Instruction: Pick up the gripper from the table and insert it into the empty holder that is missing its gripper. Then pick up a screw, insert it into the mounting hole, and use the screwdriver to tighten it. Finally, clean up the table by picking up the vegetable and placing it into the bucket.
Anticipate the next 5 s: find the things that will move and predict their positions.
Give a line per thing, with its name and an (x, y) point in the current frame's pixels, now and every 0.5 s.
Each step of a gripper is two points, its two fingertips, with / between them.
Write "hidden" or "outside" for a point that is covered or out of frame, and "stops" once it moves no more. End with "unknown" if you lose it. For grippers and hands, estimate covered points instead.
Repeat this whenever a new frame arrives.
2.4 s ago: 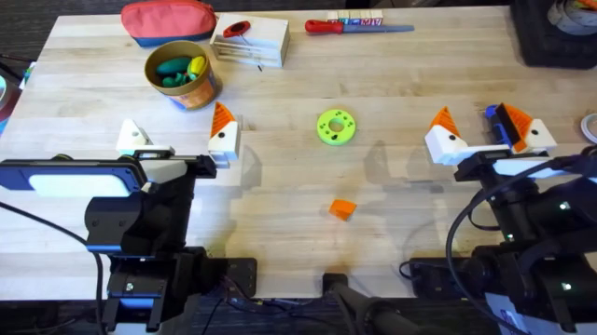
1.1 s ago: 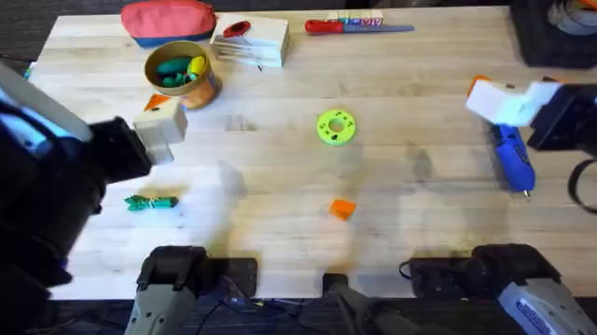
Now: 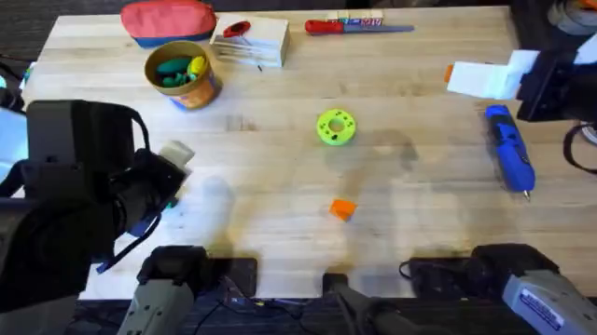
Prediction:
left gripper: (131, 177)/(175, 160) (140, 88)/(224, 100) (182, 31)/(286, 66) (203, 30)/(301, 84) (241, 75)/(324, 139) (246, 111)/(324, 166) (248, 122)/(322, 173) stops
right gripper: (444, 78)/(459, 69) (444, 78)/(459, 69) (444, 78)/(459, 69) (444, 78)/(459, 69) (444, 78)/(459, 69) (444, 78)/(459, 69) (444, 78)/(459, 69) (415, 119)/(435, 100) (379, 171)/(404, 138) (349, 215)/(376, 170) (335, 217)/(359, 183)

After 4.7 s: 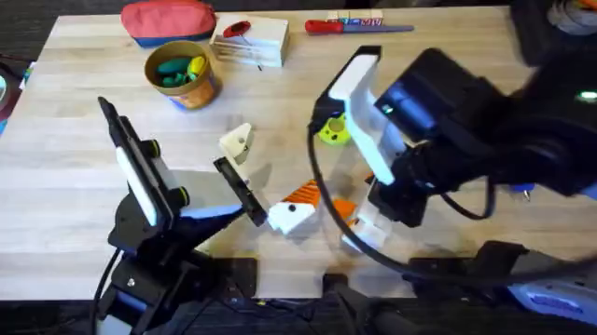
orange gripper finger: (342, 209) (342, 209) (341, 207) (340, 166) (338, 126) (331, 98) (303, 121) (274, 143) (268, 145) (263, 145) (259, 143)
right gripper: (341, 228)/(366, 180) (331, 210)/(354, 185) (333, 209)/(343, 197) (331, 169)/(340, 164) (330, 130)/(337, 130) (324, 102)/(329, 108) (300, 121)/(307, 129) (276, 140)/(285, 151) (268, 139)/(276, 150) (256, 139)/(265, 150) (249, 139)/(259, 149)

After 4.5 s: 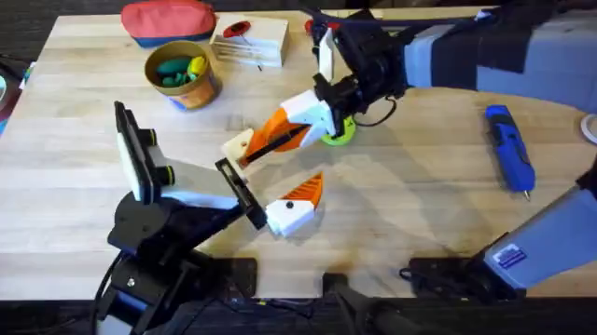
left gripper: (252, 129)/(323, 171) (248, 128)/(319, 167) (244, 127)/(315, 164) (254, 128)/(318, 166) (290, 136)/(325, 176) stops
right gripper: (256, 139)/(265, 150) (249, 139)/(259, 149) (244, 139)/(255, 149) (245, 139)/(258, 148) (248, 132)/(273, 137) (271, 102)/(290, 114) (322, 101)/(331, 107) (332, 121)/(339, 121) (330, 131)/(339, 128) (330, 139)/(338, 133) (332, 138)/(337, 134)

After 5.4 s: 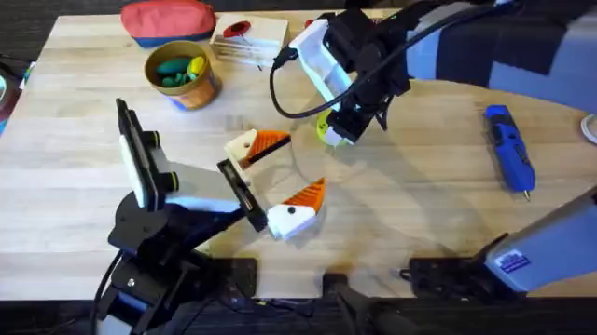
right gripper: (333, 138)/(336, 135) (333, 104)/(336, 102) (313, 103)/(317, 101) (281, 125)/(285, 123) (254, 143)/(258, 141) (252, 143)/(256, 141) (250, 144)/(254, 142) stops

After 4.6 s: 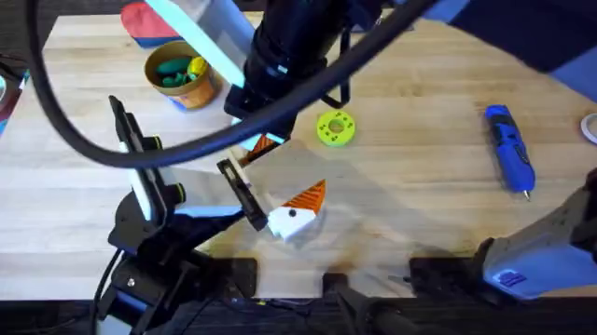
right gripper: (246, 143)/(250, 141) (246, 144)/(250, 142) (245, 144)/(249, 142) (245, 144)/(249, 142) (245, 144)/(249, 142) (241, 139)/(249, 134) (239, 135)/(249, 126) (242, 132)/(252, 123) (243, 140)/(248, 135) stops

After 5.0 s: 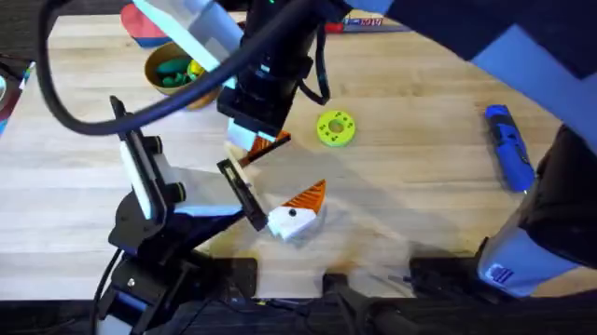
orange gripper finger: (264, 144) (264, 144) (264, 144) (264, 144) (264, 144) (270, 150) (280, 161) stops
small black screw: hidden hidden hidden (246, 143) (246, 143) (251, 151) (260, 163) stops
left gripper: (290, 135)/(325, 179) (290, 135)/(325, 179) (290, 135)/(325, 179) (290, 135)/(325, 179) (290, 135)/(325, 179) (295, 141)/(319, 171) (303, 151)/(309, 159) stops
right gripper: (243, 143)/(247, 140) (239, 152)/(248, 135) (236, 158)/(247, 129) (266, 117)/(282, 66) (315, 113)/(349, 58) (355, 155)/(395, 105) (390, 199)/(424, 146) (443, 173)/(468, 138) (500, 130)/(515, 117) (494, 138)/(532, 133) (483, 135)/(523, 132)

